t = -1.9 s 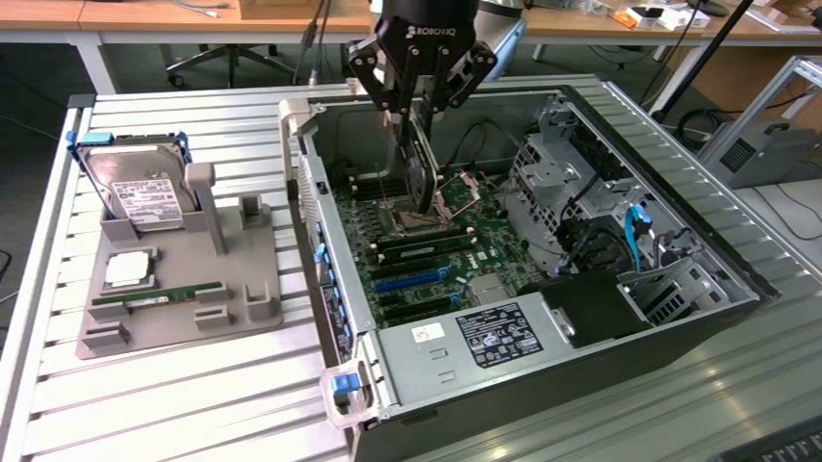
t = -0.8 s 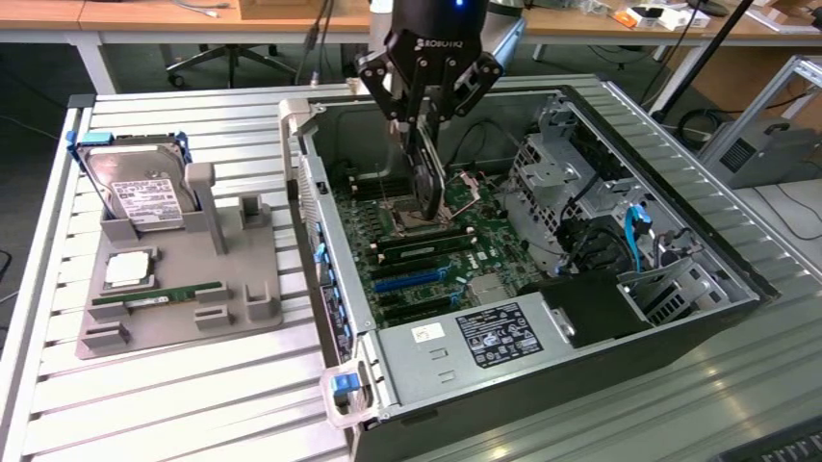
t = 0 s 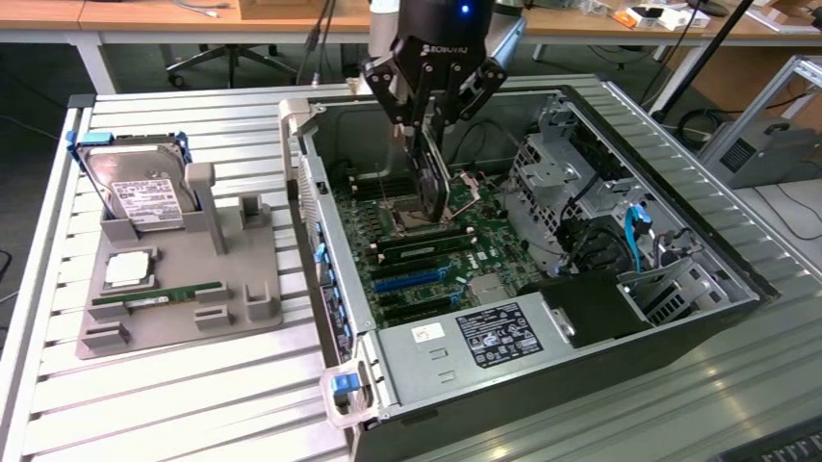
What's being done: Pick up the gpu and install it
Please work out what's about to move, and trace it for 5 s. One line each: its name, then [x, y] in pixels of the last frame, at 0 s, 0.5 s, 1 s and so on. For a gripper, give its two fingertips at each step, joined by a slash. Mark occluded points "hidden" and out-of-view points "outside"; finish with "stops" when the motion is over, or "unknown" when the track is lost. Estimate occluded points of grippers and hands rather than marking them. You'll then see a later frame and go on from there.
graphics card: [426, 166] [429, 166] [434, 165] [441, 164] [448, 163] [454, 163] [460, 162] stops
gripper: [457, 145]/[442, 146] [459, 145]/[444, 146] [464, 145]/[449, 146] [469, 144]/[455, 146] [478, 144]/[464, 146] [484, 144]/[470, 146] [490, 144]/[476, 146] stops

